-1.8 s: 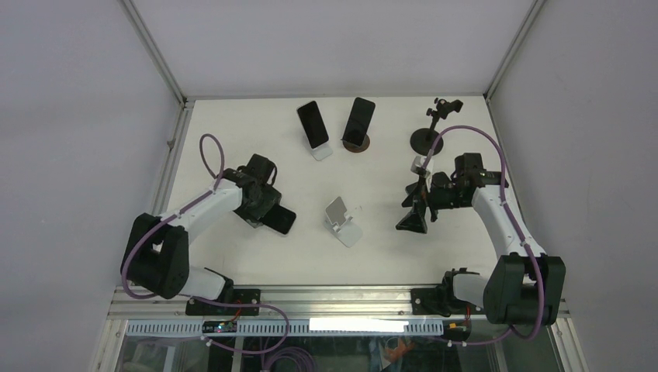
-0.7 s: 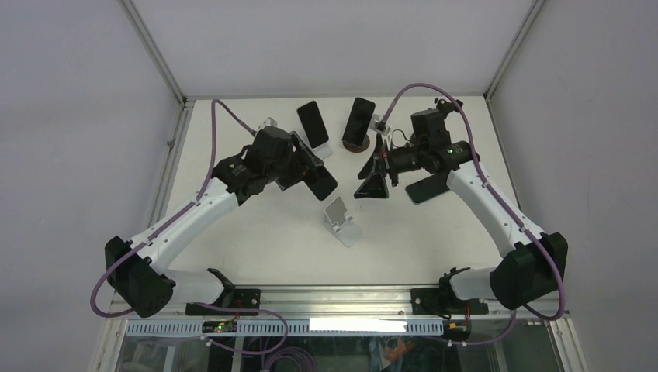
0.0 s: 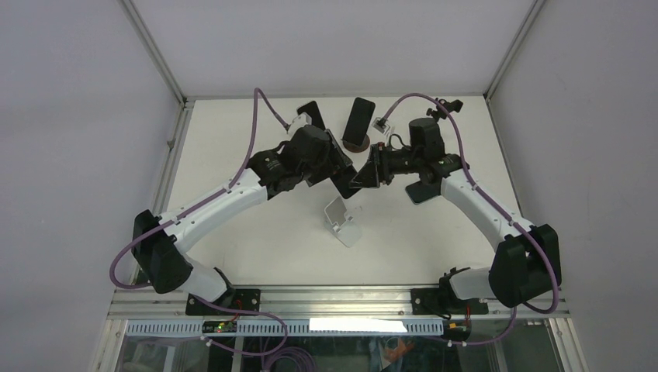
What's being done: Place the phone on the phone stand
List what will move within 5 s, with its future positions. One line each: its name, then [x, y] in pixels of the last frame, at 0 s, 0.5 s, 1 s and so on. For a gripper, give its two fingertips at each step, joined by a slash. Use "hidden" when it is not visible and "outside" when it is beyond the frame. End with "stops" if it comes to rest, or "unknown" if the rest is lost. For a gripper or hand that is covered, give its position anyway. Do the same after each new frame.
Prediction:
black phone: [342, 173] [347, 174] [350, 178] [353, 182] [356, 184] [358, 186] [358, 187] [358, 188] [357, 189] [352, 195] [347, 201]
robot's left gripper: [330, 173]/[349, 162] [332, 172]/[355, 161] [322, 165]/[347, 163] [312, 176]/[334, 181] [316, 187]/[334, 198] [326, 192]/[341, 204] [327, 180]/[335, 186] [346, 177]/[347, 178] [347, 179]/[347, 180] [344, 183]/[344, 184] [334, 193]/[335, 194]
robot's right gripper: [349, 184]/[353, 181] [354, 179]/[354, 179] [357, 187]/[357, 186] [367, 192]/[367, 192] [370, 195]/[370, 194] [371, 195]/[371, 195] [371, 198]/[371, 198] [371, 198]/[371, 198] [372, 200]/[371, 200] [375, 204]/[373, 198] [387, 200]/[385, 187]

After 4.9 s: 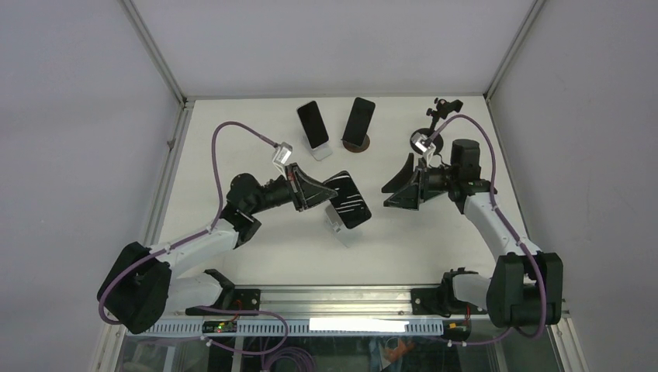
black phone: [347, 199] [346, 204] [342, 208] [336, 207] stops
robot's left gripper: [337, 190]/[337, 191] [332, 196]/[332, 197] [335, 202]/[336, 203] [329, 200]/[331, 200] [332, 202]/[333, 202] [331, 200]/[333, 202] [323, 195]/[337, 201] [312, 190]/[332, 198] [308, 188]/[329, 195] [304, 194]/[325, 203] [307, 201]/[326, 209]

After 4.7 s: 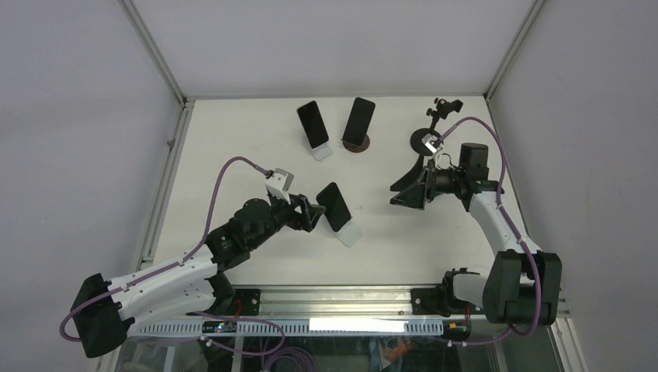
black phone: [334, 207] [334, 207] [334, 206] [334, 203] [313, 188] [280, 156] [279, 145] stops
white folding phone stand: [343, 222] [343, 222] [343, 222] [340, 221] [319, 205] [289, 172] [288, 160] stops
robot's left gripper: [304, 198]/[324, 207] [311, 206]/[329, 213] [323, 209]/[333, 213] [332, 210]/[333, 211] [310, 192]/[312, 193] [275, 156]/[276, 156] [278, 150]/[280, 150] [273, 150]/[283, 152] [255, 137]/[277, 140] [247, 146]/[273, 153] [244, 160]/[270, 169]
robot's right gripper: [390, 199]/[390, 187] [390, 199]/[390, 187] [390, 199]/[390, 187] [390, 200]/[390, 188] [390, 200]/[390, 188] [390, 199]/[390, 187] [390, 199]/[390, 187] [390, 199]/[391, 188] [393, 197]/[395, 184] [408, 182]/[421, 165] [424, 139]/[447, 130]

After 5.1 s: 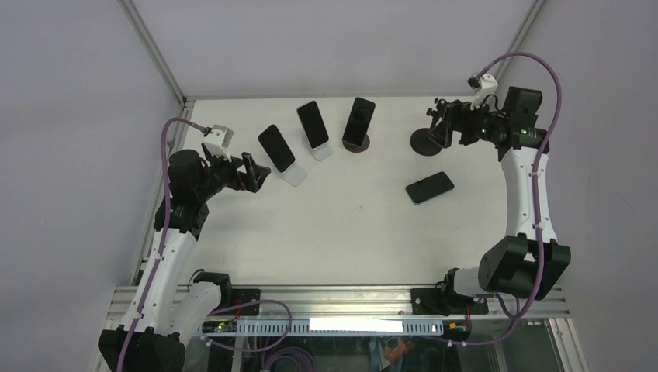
black round-base clamp stand: [433, 127] [433, 127] [433, 127] [433, 127] [433, 127] [432, 129] [428, 133] [405, 145] [366, 189] [364, 193] [362, 197]
robot's right gripper: [429, 134]/[452, 126] [458, 113]/[470, 110] [461, 113]/[471, 109] [458, 109]/[466, 103] [454, 112]/[462, 106] [454, 110]/[455, 109] [453, 113]/[454, 113] [430, 126]/[430, 125] [386, 164]/[386, 163] [383, 170]/[383, 169] [379, 176]/[381, 174]

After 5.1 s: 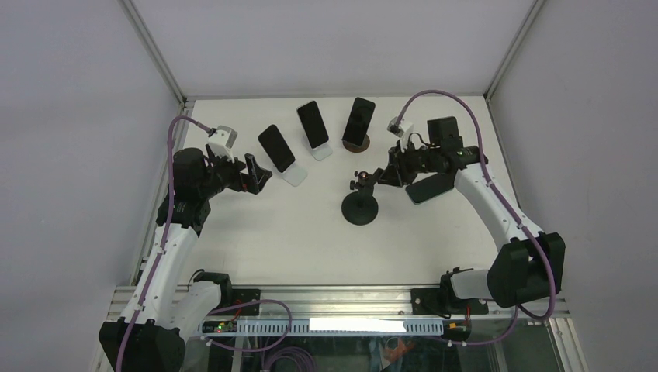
black phone with teal edge: [430, 187] [430, 187] [430, 187] [430, 187] [430, 187] [430, 187] [430, 187] [430, 188] [430, 189] [429, 191] [426, 201]
robot's left gripper: [245, 164]/[271, 172] [245, 164]/[271, 172] [246, 164]/[271, 172] [246, 164]/[271, 172] [246, 164]/[271, 172] [246, 164]/[271, 172] [246, 164]/[272, 173] [247, 164]/[272, 173] [248, 165]/[273, 173] [252, 168]/[276, 174] [275, 180]/[290, 183]
robot's right gripper: [377, 181]/[380, 177] [376, 193]/[380, 184] [376, 212]/[378, 195] [394, 216]/[397, 195] [426, 213]/[426, 191] [431, 204]/[427, 179] [429, 200]/[423, 176] [430, 202]/[422, 179] [431, 201]/[423, 180] [430, 201]/[424, 182] [425, 209]/[420, 190]

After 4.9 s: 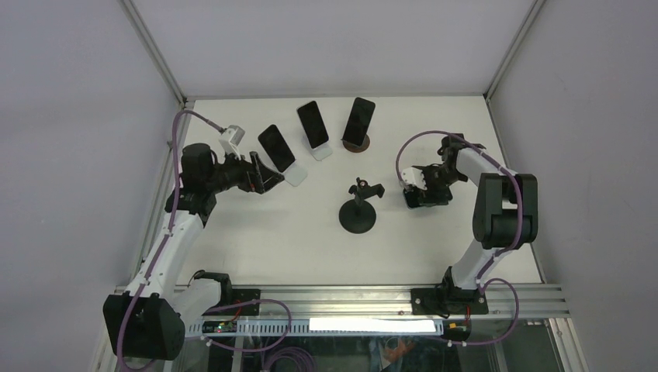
black phone with teal edge: [428, 194] [422, 211] [414, 224] [400, 234] [393, 238] [388, 242] [387, 242] [385, 244] [383, 249] [375, 248] [366, 246]
robot's left gripper: [266, 171]/[283, 176] [304, 212]/[316, 214] [336, 235]/[351, 235] [352, 237]/[366, 234] [365, 237]/[374, 231] [370, 237]/[372, 235] [372, 235]/[373, 234] [369, 237]/[370, 236] [370, 242]/[371, 242] [363, 239]/[364, 240] [355, 240]/[356, 241]
robot's right gripper: [427, 204]/[422, 185] [422, 225]/[417, 204] [414, 232]/[408, 211] [401, 244]/[394, 223] [392, 249]/[385, 228] [387, 251]/[380, 230] [386, 250]/[380, 229] [391, 253]/[385, 225] [411, 248]/[410, 218] [412, 248]/[411, 220] [402, 250]/[400, 221]

